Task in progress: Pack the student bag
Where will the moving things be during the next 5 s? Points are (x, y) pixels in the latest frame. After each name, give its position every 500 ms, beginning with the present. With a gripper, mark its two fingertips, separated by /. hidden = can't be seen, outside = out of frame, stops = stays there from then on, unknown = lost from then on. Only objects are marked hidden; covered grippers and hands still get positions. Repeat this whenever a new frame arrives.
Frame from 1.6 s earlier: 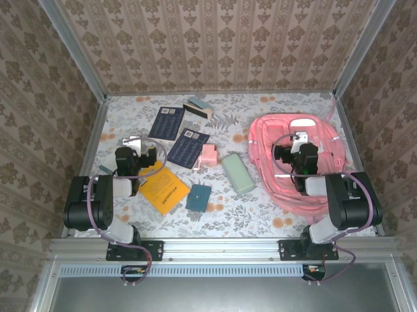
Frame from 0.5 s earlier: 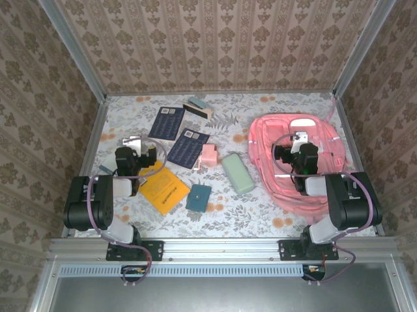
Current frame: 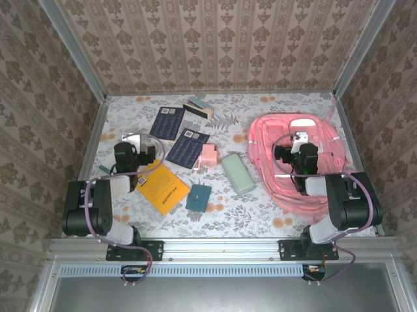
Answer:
pink backpack: (296, 162) (296, 162) (296, 162) (289, 161) (274, 157) (273, 156) (269, 152) (263, 147) (262, 146) (263, 146) (256, 141)
navy blue book: (167, 123) (167, 123) (167, 123) (166, 123) (164, 121) (164, 121) (162, 119) (159, 116) (158, 116) (158, 116) (154, 115)
navy blue book: (188, 148) (188, 148) (188, 148) (184, 147) (178, 146) (177, 145) (172, 144) (167, 140) (166, 140) stops
mint green pencil case: (238, 174) (238, 174) (238, 174) (230, 170) (213, 162) (212, 161) (208, 152) (201, 139) (199, 136) (199, 135) (196, 130)
pink pencil sharpener: (208, 155) (208, 155) (208, 155) (204, 155) (195, 155) (194, 155) (189, 155) (184, 155) stops
robot's left gripper: (127, 146)/(149, 146) (109, 125)/(132, 116) (124, 135)/(145, 126) (135, 136)/(157, 129) (154, 138)/(176, 134) (159, 140)/(181, 137) (156, 136)/(179, 133) (154, 150)/(177, 146) (188, 166)/(205, 164) (213, 170)/(219, 169) (199, 148)/(199, 148)
robot's right gripper: (277, 143)/(299, 142) (301, 118)/(323, 129) (294, 159)/(314, 173) (245, 172)/(267, 178) (211, 146)/(233, 148) (236, 184)/(258, 180) (211, 176)/(231, 172) (193, 149)/(214, 146) (234, 151)/(257, 150) (264, 166)/(288, 169) (265, 169)/(287, 174)

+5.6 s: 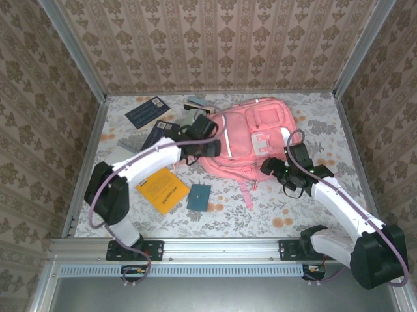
robot's left gripper: (199, 148)/(215, 148) (234, 180)/(243, 182) (248, 187)/(253, 189) (249, 186)/(253, 187) (249, 187)/(253, 188) (250, 186)/(254, 188) (249, 186)/(254, 187) (250, 186)/(255, 187) stops

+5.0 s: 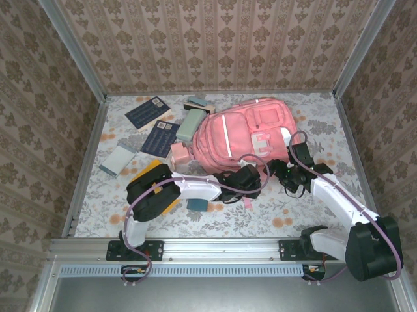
pink backpack: (246, 138) (246, 138) (246, 138) (246, 138) (246, 138) (247, 138) (248, 139) (251, 139) (255, 138) (258, 140) (265, 144)
robot's left gripper: (251, 186)/(257, 188) (252, 185)/(259, 187) (252, 187)/(258, 188) (251, 187)/(257, 188) (254, 186)/(254, 187) (255, 186)/(255, 186) (252, 187)/(253, 187) (236, 180)/(236, 180) (216, 169)/(216, 169) (236, 180)/(236, 180) (256, 188)/(256, 188)
robot's right gripper: (267, 171)/(282, 182) (267, 172)/(282, 183) (267, 172)/(282, 183) (267, 172)/(282, 183) (267, 173)/(283, 184) (266, 174)/(277, 184) (270, 175)/(270, 175) (279, 173)/(280, 174) (282, 168)/(283, 168) (290, 151)/(298, 160) (275, 171)/(284, 181)

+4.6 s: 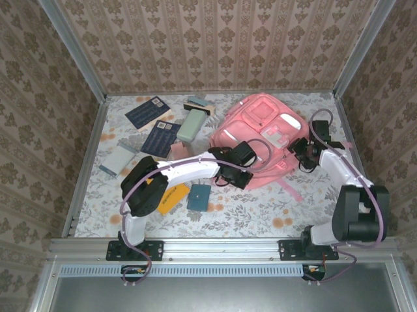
pink backpack: (259, 141) (267, 144) (269, 143) (271, 142) (266, 140) (255, 146) (255, 146) (255, 146) (254, 145) (258, 142) (259, 141)
robot's left gripper: (243, 183)/(243, 183) (256, 189)/(257, 189) (255, 190)/(255, 190) (232, 173)/(232, 173) (221, 162)/(221, 162) (247, 188)/(247, 188) (256, 191)/(256, 191) (257, 192)/(257, 192) (250, 191)/(250, 191) (219, 164)/(219, 164) (221, 160)/(222, 160)
robot's right gripper: (291, 150)/(300, 159) (270, 176)/(279, 186) (268, 180)/(269, 180) (284, 173)/(284, 173) (290, 167)/(290, 168) (296, 145)/(304, 153) (288, 172)/(298, 180) (277, 185)/(281, 190) (281, 186)/(281, 186) (289, 185)/(289, 185) (288, 182)/(289, 183)

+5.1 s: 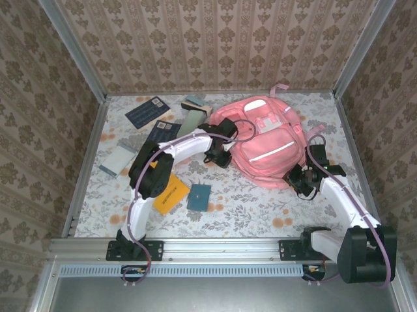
pink backpack: (259, 141) (259, 141) (264, 142) (268, 143) (265, 145) stops
robot's left gripper: (218, 160)/(224, 164) (210, 151)/(226, 157) (216, 152)/(228, 152) (220, 142)/(229, 141) (217, 129)/(229, 128) (175, 129)/(197, 124) (138, 189)/(155, 175) (145, 208)/(158, 192) (148, 204)/(160, 190) (151, 200)/(160, 189) (158, 192)/(162, 185)
robot's right gripper: (285, 180)/(290, 185) (279, 168)/(290, 176) (282, 164)/(293, 169) (259, 182)/(269, 185) (230, 176)/(239, 178) (217, 163)/(229, 164) (183, 168)/(194, 164) (174, 184)/(183, 180) (170, 187)/(177, 183) (170, 185)/(179, 181) (169, 188)/(177, 184)

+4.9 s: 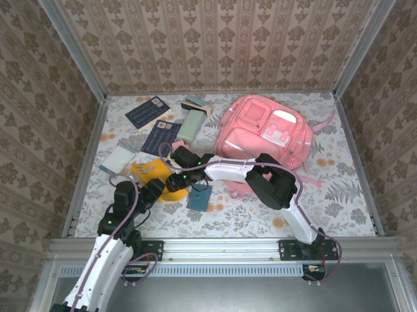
pink backpack: (263, 144) (263, 144) (263, 144) (263, 144) (261, 145) (256, 147) (251, 147) (251, 143) (251, 142) (256, 145) (268, 153)
yellow book: (159, 180) (157, 174) (159, 166) (162, 161) (171, 157) (192, 148) (213, 141) (231, 138) hidden hidden hidden
robot's left gripper: (157, 191)/(163, 183) (156, 189)/(158, 187) (157, 173)/(159, 171) (159, 170)/(161, 169) (162, 169)/(164, 167) (178, 160)/(180, 159) (210, 147)/(212, 146) (239, 143)/(241, 141) (256, 149)/(258, 148) (237, 158)/(253, 150) (202, 158)/(221, 150)
robot's right gripper: (169, 188)/(177, 184) (171, 184)/(181, 179) (223, 151)/(236, 145) (236, 164)/(247, 157) (237, 158)/(238, 158) (232, 135)/(232, 135) (234, 123)/(234, 123) (240, 113)/(241, 113) (242, 112)/(242, 112) (243, 116)/(243, 116) (247, 133)/(248, 133)

